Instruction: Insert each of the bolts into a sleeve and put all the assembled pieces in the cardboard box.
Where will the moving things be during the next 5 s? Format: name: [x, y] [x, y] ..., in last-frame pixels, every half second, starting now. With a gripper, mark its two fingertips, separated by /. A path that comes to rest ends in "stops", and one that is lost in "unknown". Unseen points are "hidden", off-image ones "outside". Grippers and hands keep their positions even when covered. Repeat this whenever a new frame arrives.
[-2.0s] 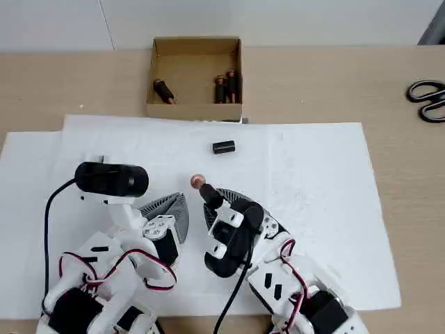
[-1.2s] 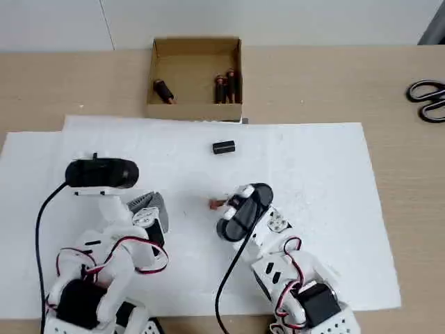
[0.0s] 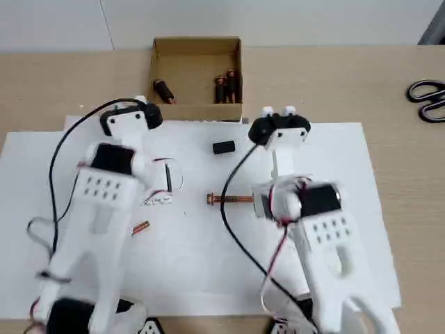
left gripper: [148, 189]/[154, 191] [151, 184]/[156, 185] [152, 183]/[157, 184] [152, 183]/[157, 184] [152, 183]/[157, 184] [152, 183]/[157, 184] [154, 182]/[159, 184] [163, 179]/[168, 182] [169, 175]/[175, 178] [196, 175]/[201, 185] [224, 177]/[223, 202]
right gripper: [264, 202]/[284, 196] [268, 193]/[290, 190] [269, 207]/[284, 191] [273, 214]/[277, 192] [273, 216]/[273, 192] [274, 217]/[274, 199] [278, 212]/[278, 199] [301, 199]/[303, 186] [361, 207]/[366, 195] [385, 218]/[391, 207] [388, 222]/[395, 211]

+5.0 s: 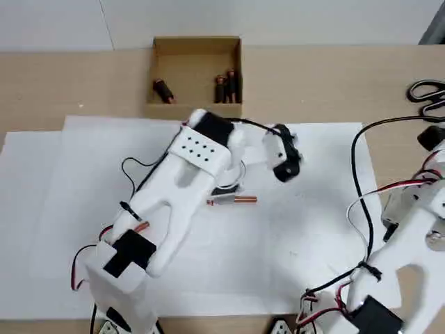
copper bolt: [232, 199] [232, 199] [233, 187] [229, 136] [178, 133] [153, 141] [142, 159] [138, 167] stops
left gripper: [224, 177]/[223, 202] [224, 190]/[222, 206] [227, 183]/[227, 191] [221, 136]/[226, 142] [176, 136]/[182, 137] [160, 140]/[155, 148] [148, 154]/[142, 164] [137, 154]/[137, 162] [126, 144]/[139, 149] [123, 137]/[136, 149] [129, 140]/[128, 160]
right gripper: [388, 222]/[395, 211] [387, 222]/[394, 211] [387, 222]/[394, 211] [387, 222]/[394, 211] [387, 222]/[394, 211] [385, 222]/[393, 212] [378, 225]/[387, 215] stops

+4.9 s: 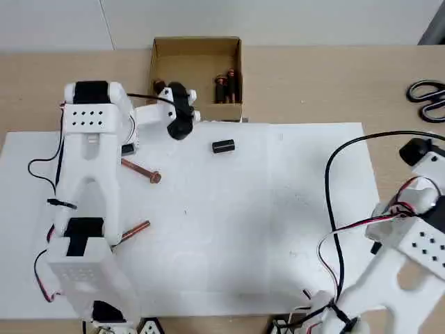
copper bolt: [140, 170] [140, 170] [140, 169] [140, 170] [139, 172] [140, 170] [143, 146] [138, 134] [136, 144] [131, 165] [132, 183]
black sleeve: hidden hidden hidden hidden hidden hidden hidden hidden [352, 201] [328, 200] [270, 198]
left gripper: [128, 137]/[127, 157] [133, 152]/[131, 173] [139, 158]/[137, 178] [144, 163]/[142, 181] [147, 166]/[145, 180] [148, 166]/[148, 175] [149, 141]/[150, 149] [139, 126]/[147, 132] [133, 134]/[145, 136] [125, 153]/[141, 151] [122, 174]/[137, 167]
right gripper: [375, 226]/[385, 216] [375, 226]/[385, 216] [375, 226]/[385, 216] [375, 226]/[385, 216] [375, 226]/[385, 216] [375, 226]/[385, 216] [366, 223]/[377, 214] [340, 212]/[355, 208] [342, 203]/[359, 202] [317, 196]/[335, 193] [259, 195]/[276, 188]

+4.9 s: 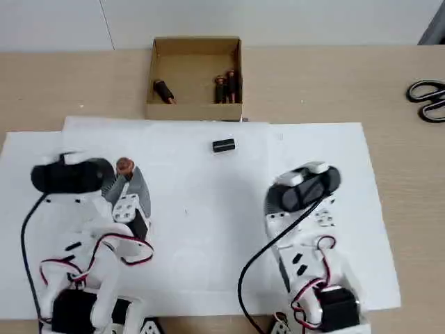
copper bolt: [131, 183] [135, 182] [154, 182] [172, 185] [184, 194] [186, 197] [185, 196] [180, 192] [176, 189] [178, 191] [179, 192]
black sleeve: [280, 197] [234, 200] [217, 207] [207, 212] [206, 213] [203, 217] [201, 219] [197, 224] [193, 229] [194, 228] [196, 226]
left gripper: [122, 174]/[137, 167] [122, 176]/[136, 168] [141, 174]/[156, 167] [160, 177]/[175, 171] [172, 182]/[187, 178] [174, 183]/[189, 180] [174, 182]/[189, 179] [169, 179]/[184, 176] [164, 177]/[179, 173] [166, 178]/[180, 174] [168, 179]/[182, 176]
right gripper: [268, 193]/[286, 187] [224, 201]/[239, 192] [206, 209]/[221, 197] [195, 214]/[210, 200] [194, 216]/[208, 202] [192, 220]/[204, 205] [190, 223]/[202, 208] [186, 229]/[197, 213] [182, 235]/[192, 218] [183, 233]/[193, 215] [185, 232]/[195, 211]

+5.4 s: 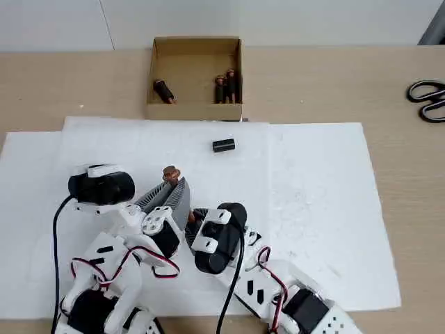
copper bolt: [181, 193] [183, 201] [188, 210] [191, 214] [192, 214] [196, 219] [199, 225] [222, 211] [267, 170] [269, 110] [234, 50]
black sleeve: [197, 225] [200, 221] [202, 219] [201, 220] [202, 219] [200, 222] [199, 225] [222, 211] [266, 170] [268, 109] [234, 48]
left gripper: [169, 180]/[184, 177] [171, 191]/[186, 187] [175, 201]/[192, 198] [180, 204]/[196, 201] [181, 203]/[198, 201] [180, 201]/[201, 201] [171, 194]/[196, 197] [138, 185]/[157, 185] [128, 196]/[133, 196] [137, 208]/[142, 209] [137, 209]/[143, 210]
right gripper: [186, 230]/[196, 209] [189, 226]/[200, 206] [191, 223]/[202, 206] [191, 224]/[202, 206] [191, 223]/[203, 205] [189, 225]/[200, 207] [185, 228]/[196, 209] [205, 211]/[220, 196] [249, 165]/[268, 159] [254, 103]/[273, 99] [224, 47]/[240, 43]

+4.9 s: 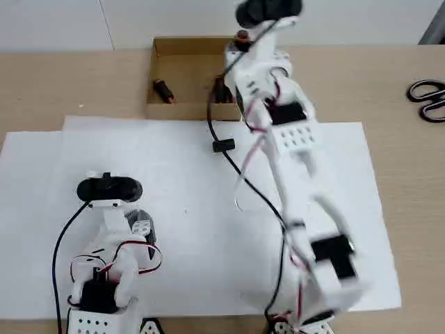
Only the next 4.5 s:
copper bolt: [243, 47] [200, 58] hidden hidden hidden [209, 77] stops
black sleeve: [243, 46] [200, 57] hidden hidden hidden [209, 77] stops
left gripper: [137, 209]/[143, 210] [137, 209]/[143, 210] [137, 209]/[142, 210] [136, 209]/[142, 210] [136, 209]/[142, 210] [136, 209]/[142, 210] [136, 209]/[142, 210] [136, 209]/[142, 210] [136, 208]/[142, 208] [124, 186]/[130, 186]
right gripper: [232, 44]/[249, 40] [193, 58]/[207, 54] [194, 49]/[212, 48] [199, 61]/[214, 59] [207, 106]/[212, 93] [214, 138]/[212, 118] [219, 151]/[215, 131] [220, 153]/[217, 139] [218, 147]/[215, 134] [235, 126]/[238, 114]

